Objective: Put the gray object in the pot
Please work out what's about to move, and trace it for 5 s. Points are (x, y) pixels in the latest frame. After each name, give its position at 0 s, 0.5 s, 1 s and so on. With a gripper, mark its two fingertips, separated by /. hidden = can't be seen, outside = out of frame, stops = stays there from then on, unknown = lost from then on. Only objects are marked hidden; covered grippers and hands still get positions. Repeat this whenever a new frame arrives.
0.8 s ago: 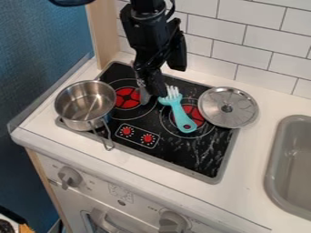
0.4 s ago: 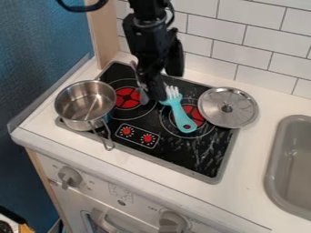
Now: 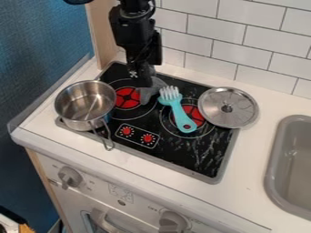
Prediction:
gray plush toy: (149, 83) (150, 79) (152, 80) (153, 81) (153, 75) (143, 66) (108, 64) (89, 84) (87, 92) (89, 97) (90, 101)
black robot gripper: (145, 87)/(141, 78) (145, 79)/(149, 71) (147, 82)/(153, 73) (148, 84)/(155, 74) (146, 78)/(154, 68) (134, 69)/(143, 59) (98, 67)/(108, 58) (80, 84)/(90, 75) (79, 93)/(89, 83) (83, 99)/(92, 89) (85, 103)/(94, 92)

